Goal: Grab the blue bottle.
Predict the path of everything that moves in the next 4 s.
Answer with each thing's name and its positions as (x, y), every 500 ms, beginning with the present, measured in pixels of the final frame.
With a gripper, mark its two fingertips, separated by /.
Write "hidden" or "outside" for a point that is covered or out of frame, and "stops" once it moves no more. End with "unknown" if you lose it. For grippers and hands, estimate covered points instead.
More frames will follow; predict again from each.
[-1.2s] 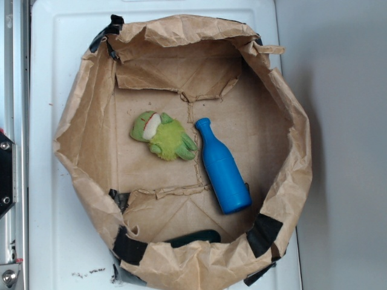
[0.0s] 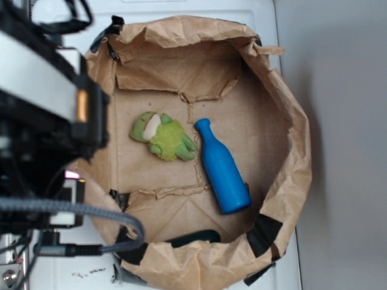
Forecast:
blue plastic bottle: (223, 169) (223, 169) (223, 169) (223, 169) (223, 169) (221, 169) (213, 173) (204, 177) (183, 175)
green plush frog: (164, 137) (164, 137) (164, 137) (164, 137) (164, 137) (163, 138) (158, 143) (153, 148) (137, 156)
black robot gripper: (76, 100)/(73, 163) (163, 115)/(147, 170) (242, 109)/(221, 160) (241, 113)/(219, 158) (240, 117)/(216, 156) (237, 125)/(213, 157) (229, 147)/(202, 170) (221, 170)/(191, 183) (200, 166)/(169, 181)

